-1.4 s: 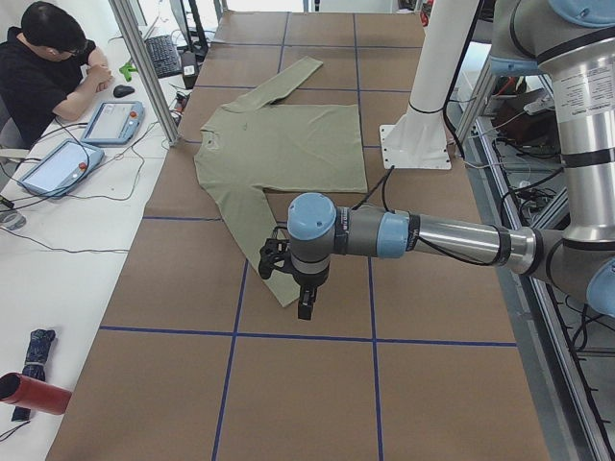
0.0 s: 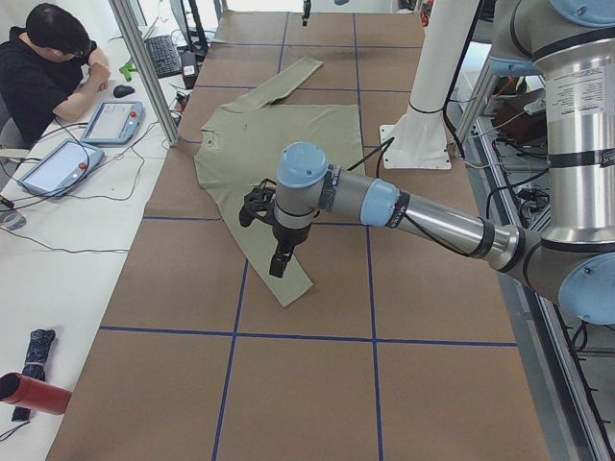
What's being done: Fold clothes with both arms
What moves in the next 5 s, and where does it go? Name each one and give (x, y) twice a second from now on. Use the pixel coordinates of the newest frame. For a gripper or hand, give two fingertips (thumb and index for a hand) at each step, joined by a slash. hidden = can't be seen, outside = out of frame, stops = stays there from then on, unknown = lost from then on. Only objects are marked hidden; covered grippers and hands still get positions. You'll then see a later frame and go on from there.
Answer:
robot's right gripper: (304, 32)/(304, 26) (301, 54)/(302, 49) (303, 60)/(304, 54) (305, 62)/(305, 56) (305, 62)/(306, 58) (306, 60)/(306, 60) (306, 56)/(306, 56) (297, 48)/(297, 48) (275, 39)/(275, 39) (252, 51)/(252, 50) (241, 95)/(242, 94)

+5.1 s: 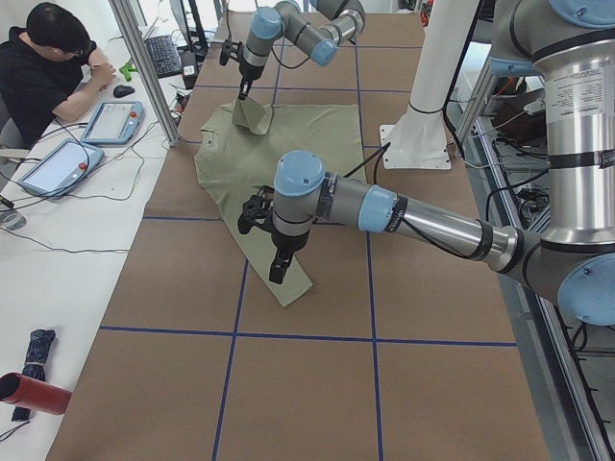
hand on the left: (103, 66)/(114, 69) (103, 68)/(115, 72) (104, 70)/(115, 75) (104, 70)/(115, 76) (104, 71)/(115, 76) (103, 74)/(114, 80) (102, 77)/(112, 84) (96, 85)/(107, 91) (84, 98)/(93, 105) (71, 112)/(80, 118) (54, 103)/(63, 108)
hand on the right: (101, 84)/(98, 91) (101, 84)/(98, 91) (101, 84)/(98, 91) (101, 84)/(98, 91) (101, 83)/(98, 91) (97, 82)/(101, 86) (94, 81)/(103, 82) (89, 82)/(100, 82) (79, 88)/(85, 90) (69, 93)/(71, 99) (54, 89)/(53, 90)
robot's left gripper: (278, 280)/(292, 250) (280, 281)/(293, 251) (280, 281)/(293, 251) (279, 280)/(292, 250) (254, 264)/(269, 236) (257, 257)/(271, 230) (279, 271)/(288, 244) (294, 296)/(300, 268) (303, 296)/(309, 272) (305, 291)/(311, 274) (306, 290)/(311, 279)
robot's right gripper: (243, 108)/(243, 108) (247, 133)/(247, 132) (240, 140)/(240, 140) (235, 146)/(239, 137) (237, 126)/(242, 110) (239, 91)/(241, 77) (254, 54)/(251, 43) (272, 39)/(267, 30) stops

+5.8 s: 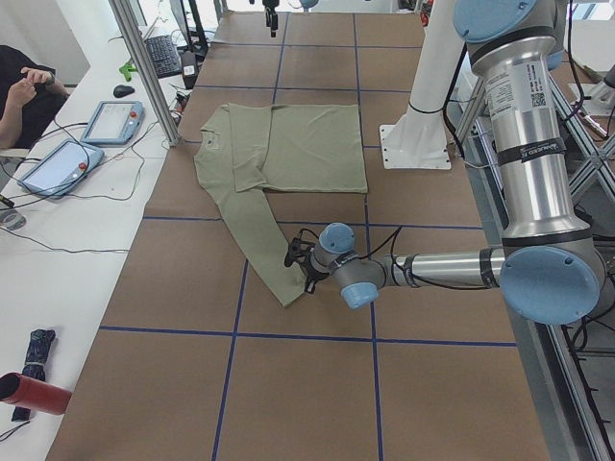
olive long-sleeve shirt: (271, 167) (272, 163) (273, 159) (274, 155) (277, 151) stops
robot's left gripper: (308, 283)/(308, 282) (299, 258)/(299, 258) (260, 209)/(260, 209) (238, 142)/(238, 142) (237, 100)/(237, 100) (257, 94)/(257, 94) (274, 97)/(274, 96) (274, 103)/(280, 88) (268, 118)/(276, 102) (266, 141)/(277, 124) (260, 151)/(275, 134)
robot's right gripper: (274, 39)/(269, 29) (274, 37)/(269, 28) (276, 29)/(272, 19) (278, 26)/(274, 16) (278, 25)/(275, 16) (279, 25)/(275, 16) (279, 26)/(276, 16) (279, 27)/(275, 17) (274, 41)/(272, 32) (273, 72)/(274, 61) (268, 106)/(268, 92)

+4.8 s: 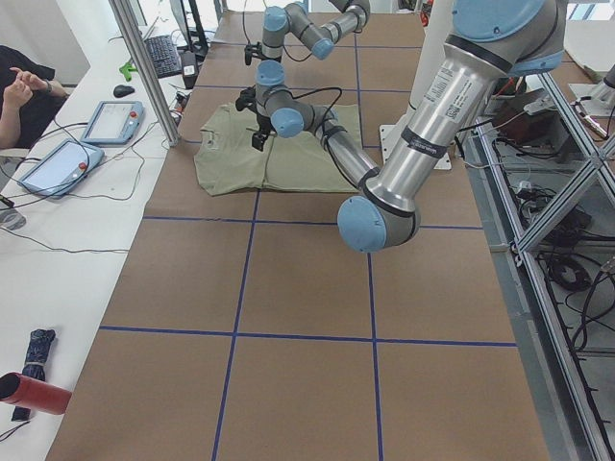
robot's right gripper: (269, 97)/(270, 84) (267, 122)/(267, 108) (271, 135)/(269, 122) (272, 136)/(271, 126) (272, 136)/(271, 127) (273, 137)/(272, 129) (272, 133)/(272, 132) (263, 122)/(263, 121) (260, 110)/(260, 109) (258, 107)/(258, 106) (259, 112)/(257, 102)

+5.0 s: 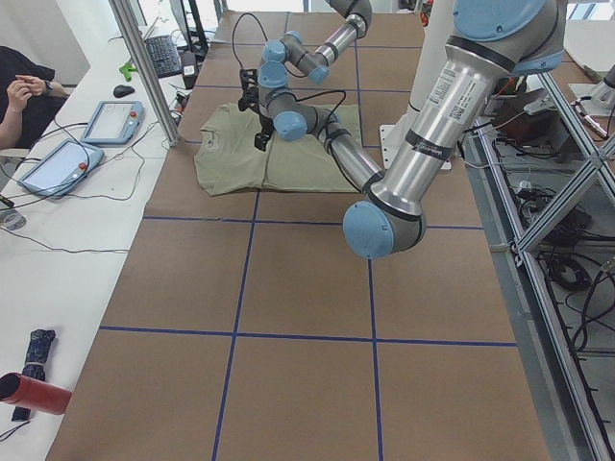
hand on the left: (21, 83)/(31, 86) (20, 82)/(30, 86) (20, 82)/(29, 86) (19, 82)/(29, 86) (20, 82)/(30, 86) (20, 82)/(31, 86) (15, 80)/(26, 84) (10, 79)/(21, 83) stops
robot's left gripper: (264, 150)/(278, 133) (284, 150)/(293, 129) (320, 159)/(323, 137) (358, 180)/(356, 158) (366, 191)/(363, 174) (366, 193)/(364, 177) (366, 193)/(364, 179) (366, 191)/(364, 179) (365, 190)/(364, 182) (364, 184)/(364, 183) (364, 178)/(364, 178)
robot's right gripper: (258, 112)/(257, 102) (286, 103)/(286, 92) (325, 98)/(327, 91) (345, 96)/(347, 89) (349, 96)/(350, 90) stops

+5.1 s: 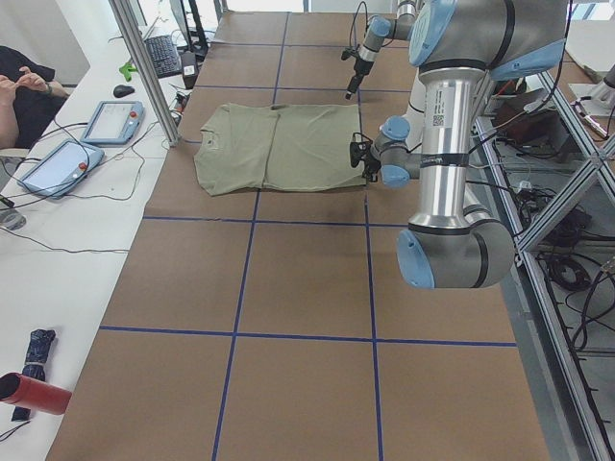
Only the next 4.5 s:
olive long-sleeve shirt: (280, 148) (279, 148) (279, 147) (282, 145) (287, 142) (292, 140) (295, 144) (295, 148) (290, 150) (286, 152)
hand on the left: (7, 79)/(17, 84) (7, 78)/(17, 83) (7, 78)/(17, 83) (7, 79)/(18, 82) (7, 82)/(18, 81) (9, 84)/(18, 83) (13, 87)/(19, 95) (15, 90)/(19, 103) (10, 92)/(19, 103) (7, 93)/(19, 104)
hand on the right: (17, 81)/(20, 69) (17, 81)/(20, 69) (17, 81)/(20, 69) (18, 80)/(19, 69) (18, 79)/(18, 69) (20, 81)/(18, 71) (26, 90)/(23, 77) (29, 95)/(25, 84) (26, 94)/(24, 93) (24, 93)/(23, 101)
robot's left gripper: (364, 177)/(364, 176) (364, 169)/(364, 169) (364, 168)/(364, 168) (364, 168)/(364, 168) (369, 161)/(369, 161) (392, 127)/(392, 126) (382, 123)/(382, 122) (320, 134)/(320, 133) (282, 149)/(282, 148) (261, 169)/(261, 168)
robot's right gripper: (347, 100)/(352, 94) (350, 108)/(354, 104) (351, 109)/(354, 105) (353, 108)/(353, 108) (358, 100)/(358, 100) (376, 68)/(376, 68) (367, 65)/(367, 65) (323, 75)/(323, 75) (286, 90)/(286, 90) (264, 101)/(264, 101)

